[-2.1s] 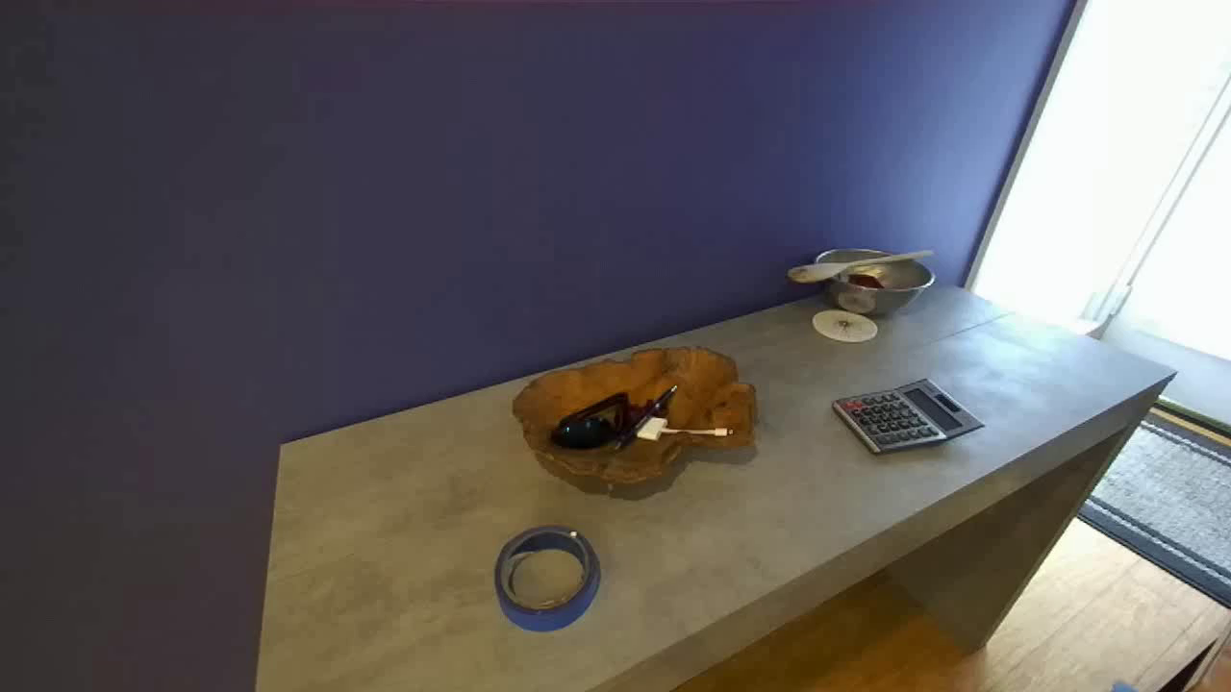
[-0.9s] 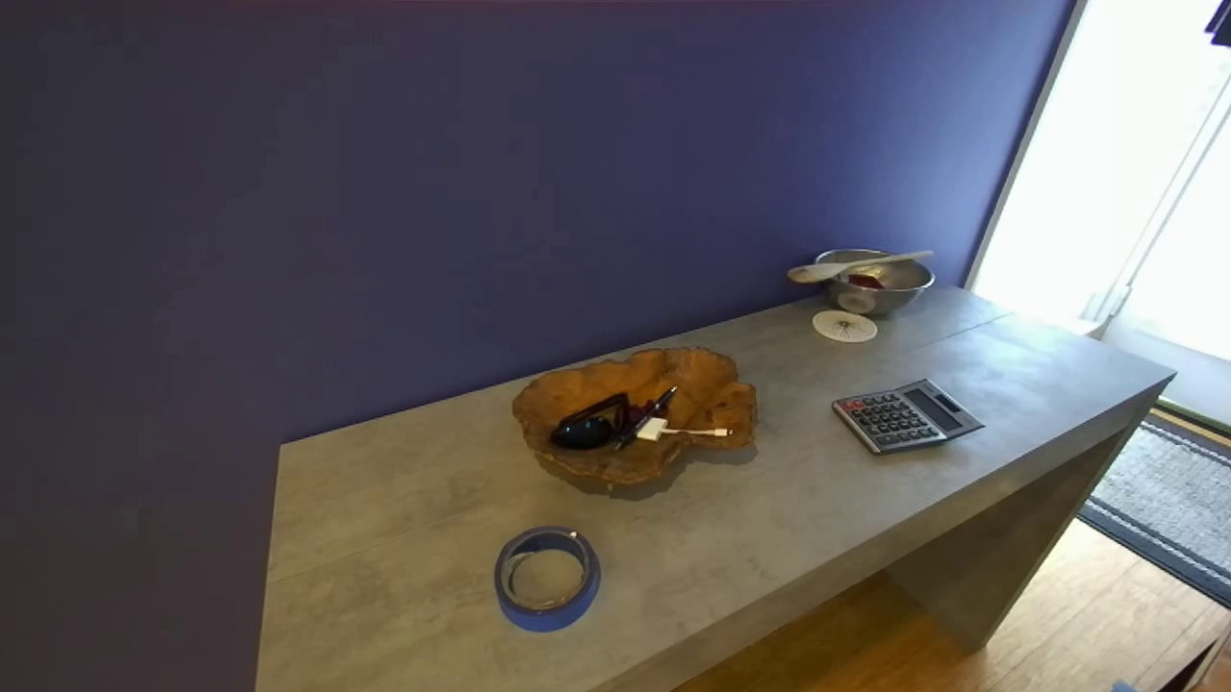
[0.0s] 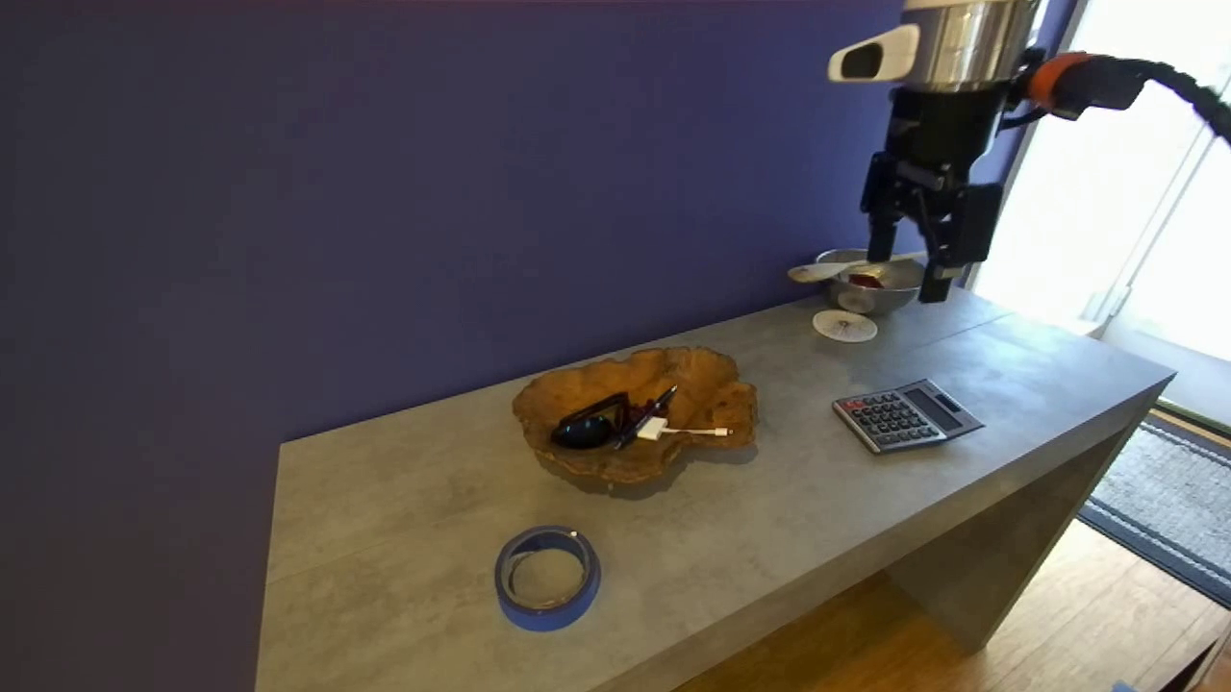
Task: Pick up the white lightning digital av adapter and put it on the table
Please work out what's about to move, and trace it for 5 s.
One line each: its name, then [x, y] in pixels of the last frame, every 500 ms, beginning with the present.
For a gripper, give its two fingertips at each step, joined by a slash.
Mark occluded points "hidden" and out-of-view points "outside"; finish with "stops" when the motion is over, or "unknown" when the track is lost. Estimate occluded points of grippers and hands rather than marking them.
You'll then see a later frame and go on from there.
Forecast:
gripper: [877, 260]/[926, 297] [808, 290]/[855, 331] [793, 294]/[840, 337] [687, 327]/[717, 370] [688, 337]/[713, 379] [699, 366]/[707, 404] [698, 362]/[698, 399] [685, 375]/[673, 417] [683, 381]/[663, 422] [674, 406]/[650, 438] [671, 419]/[662, 430]

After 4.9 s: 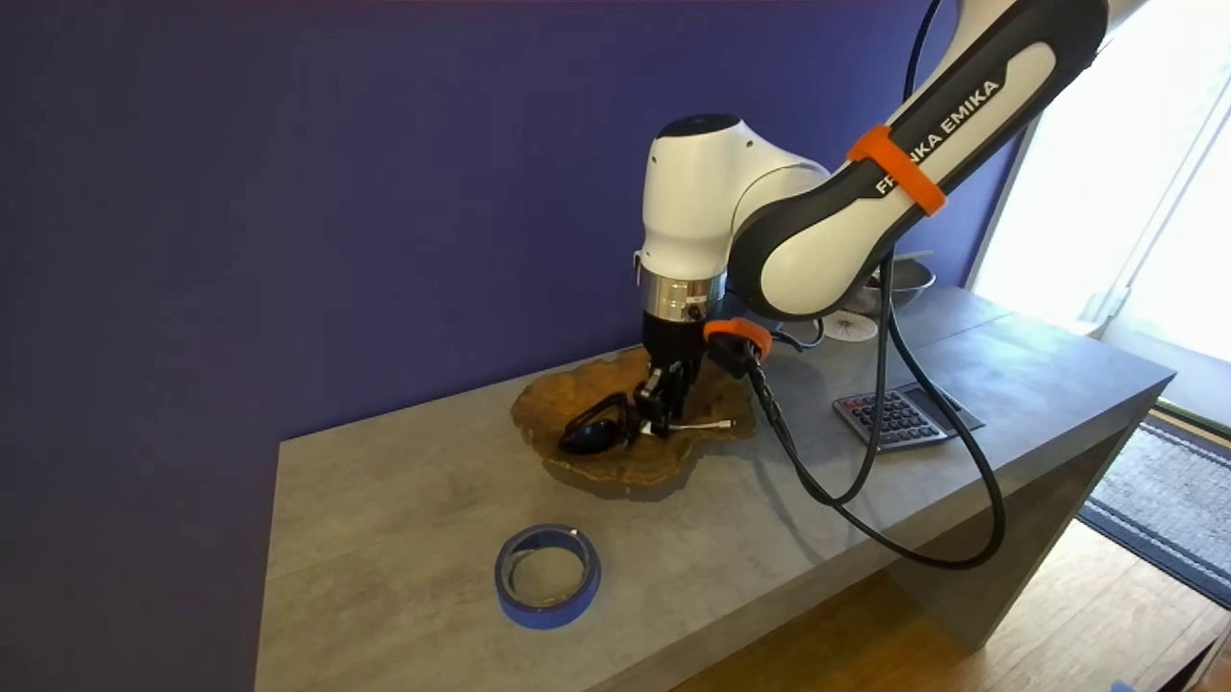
gripper: [672, 416]/[658, 433] [674, 425]/[673, 425] [670, 418]/[663, 436] [668, 382]/[660, 424] [682, 391]/[675, 420] [675, 407]/[671, 426] [670, 404]/[667, 420] [674, 409]/[670, 426] [678, 419]/[675, 433] [677, 431]/[677, 434] [676, 431]/[676, 431]

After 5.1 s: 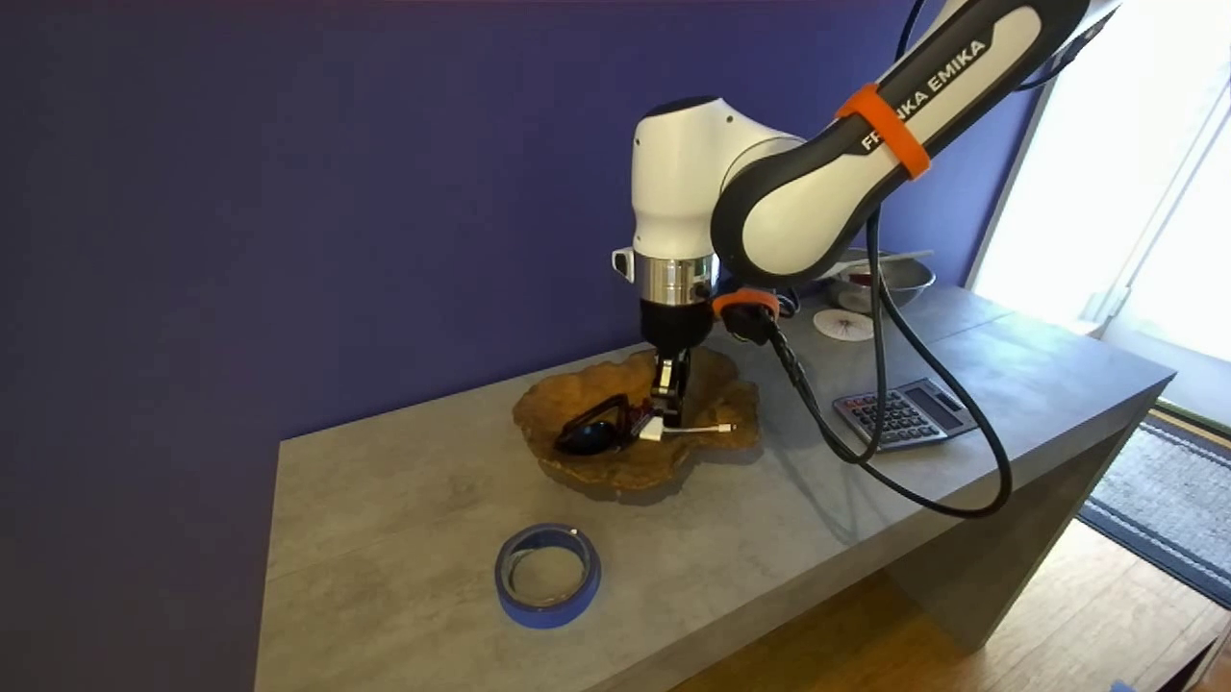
white lightning AV adapter: [681, 431] [681, 431] [681, 431] [681, 432] [682, 433] [682, 427] [700, 385] [784, 362] [848, 375] [829, 381] [818, 422]
gripper: [672, 424]/[672, 424] [697, 400]/[696, 414] [706, 385]/[709, 422] [700, 401]/[711, 439] [701, 427]/[707, 443] [701, 432]/[702, 434] [710, 374]/[711, 377] [802, 360]/[803, 362] [879, 390]/[878, 392] [852, 382]/[850, 384] [814, 436]/[812, 437]

